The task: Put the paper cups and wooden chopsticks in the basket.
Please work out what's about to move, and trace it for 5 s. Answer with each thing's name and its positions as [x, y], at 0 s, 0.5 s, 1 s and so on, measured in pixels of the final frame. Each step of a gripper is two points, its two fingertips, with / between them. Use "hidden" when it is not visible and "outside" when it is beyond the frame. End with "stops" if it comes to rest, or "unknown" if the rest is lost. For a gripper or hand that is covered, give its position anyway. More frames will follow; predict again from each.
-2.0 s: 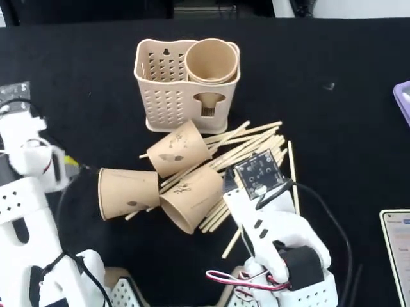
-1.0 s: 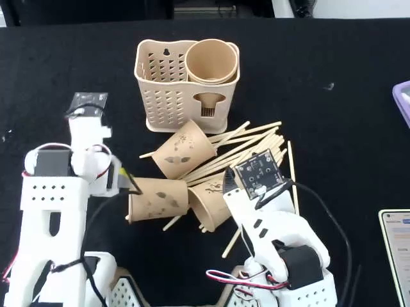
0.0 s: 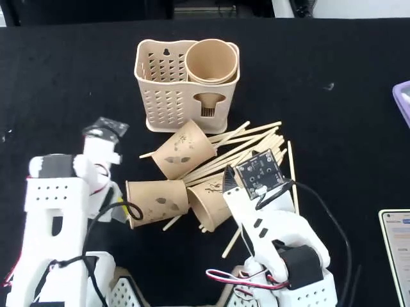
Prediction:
brown paper cup: [156, 202] [171, 196] [170, 195] [169, 194] [167, 193] [159, 175] [164, 145] [187, 98] [210, 51] [217, 55] [214, 56]
brown paper cup: [218, 201] [226, 202] [226, 203] [226, 205] [226, 209] [226, 230] [225, 242] [222, 239] [220, 235] stops
brown paper cup: [184, 150] [183, 150] [179, 149] [175, 147] [169, 146] [163, 145] [160, 145] stops
left gripper: [123, 202]/[133, 219] [146, 192]/[156, 205] [147, 191]/[155, 201] [148, 191]/[153, 197] [147, 189]/[150, 192] [138, 173]/[142, 175] [141, 146]/[145, 148] [161, 104]/[165, 106] [181, 61]/[184, 63] [188, 65]/[194, 68] [185, 56]/[203, 48]
right gripper: [229, 166]/[254, 151] [229, 166]/[254, 151] [229, 166]/[253, 151] [229, 166]/[253, 152] [229, 166]/[253, 152] [229, 166]/[253, 152] [236, 163]/[258, 151] [254, 155]/[271, 147] [272, 146]/[284, 143] stops

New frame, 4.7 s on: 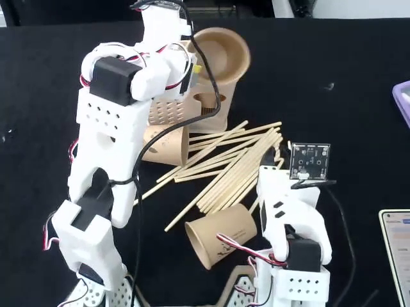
brown paper cup: [220, 57] [210, 56] stops
left gripper: [191, 67]/[197, 70] [181, 49]/[206, 33] [178, 42]/[211, 20] [181, 46]/[213, 26] [196, 62]/[220, 57] [214, 52]/[241, 43] [210, 55]/[230, 52] [210, 57]/[230, 55] [214, 56]/[246, 50] [215, 58]/[250, 51] [212, 46]/[243, 31]

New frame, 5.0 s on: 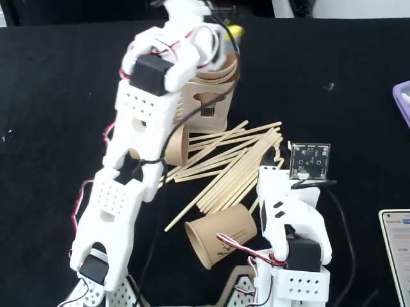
left gripper: [212, 46]/[243, 31] [210, 38]/[218, 37] [194, 40]/[203, 38] [179, 41]/[188, 39] [154, 47]/[163, 45] [92, 74]/[98, 72] [87, 125]/[93, 124] [79, 135]/[85, 135] [70, 136]/[76, 135] [67, 136]/[72, 136] [67, 136]/[72, 136]
right gripper: [272, 146]/[284, 143] [272, 146]/[284, 143] [272, 146]/[284, 143] [272, 146]/[284, 143] [269, 147]/[283, 142] [254, 152]/[282, 141] [193, 188]/[214, 167] [187, 208]/[203, 187] [193, 224]/[207, 205] [196, 232]/[207, 216] [196, 235]/[204, 222]

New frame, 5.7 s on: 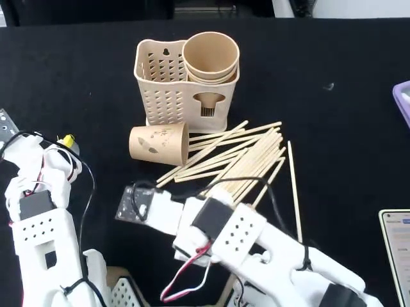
brown paper cup: hidden [234, 225] [245, 186] [256, 147] [245, 90] [221, 19] [217, 37] [219, 42] [214, 47] [211, 50] [211, 55]
left gripper: [67, 136]/[72, 136] [67, 136]/[72, 136] [67, 136]/[72, 136] [67, 136]/[72, 136] [68, 137]/[74, 137] [70, 139]/[76, 138] [76, 138]/[82, 138] stops
right gripper: [196, 238]/[201, 231] [214, 217]/[218, 213] [240, 177]/[245, 173] [266, 136]/[271, 133] [266, 78]/[271, 76] [247, 8]/[253, 8] [233, 25]/[244, 25] [230, 25]/[249, 28] [225, 28]/[243, 29] [221, 41]/[232, 40] [219, 61]/[224, 59]

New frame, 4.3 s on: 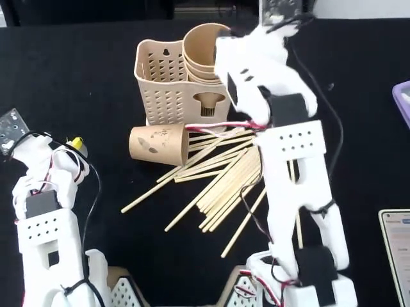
brown paper cup: [211, 49] [211, 52] [211, 55] stops
brown paper cup: [160, 145] [160, 145] [160, 145] [160, 145] [160, 145] [160, 145] [160, 145] [156, 147] [165, 138] [191, 100] [220, 56]
right gripper: [222, 31]/[237, 30] [219, 56]/[225, 55] [209, 57]/[214, 55] [201, 63]/[206, 62] [191, 98]/[203, 92] [177, 146]/[199, 131] [162, 159]/[185, 141] [162, 155]/[173, 149] [168, 154]/[175, 150] [188, 119]/[194, 116] [211, 76]/[216, 72]

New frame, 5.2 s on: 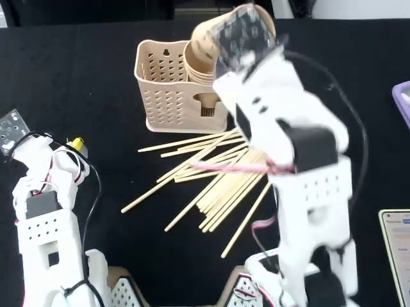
brown paper cup: [232, 38] [225, 40] [209, 39] [211, 51] [211, 54] stops
right gripper: [220, 59]/[225, 55] [218, 56]/[224, 52] [214, 29]/[238, 22] [204, 25]/[214, 22] [204, 34]/[210, 31] [201, 47]/[207, 45] [198, 53]/[203, 52] [197, 56]/[202, 55] [211, 56]/[216, 55] [226, 94]/[232, 92] [236, 152]/[242, 150]

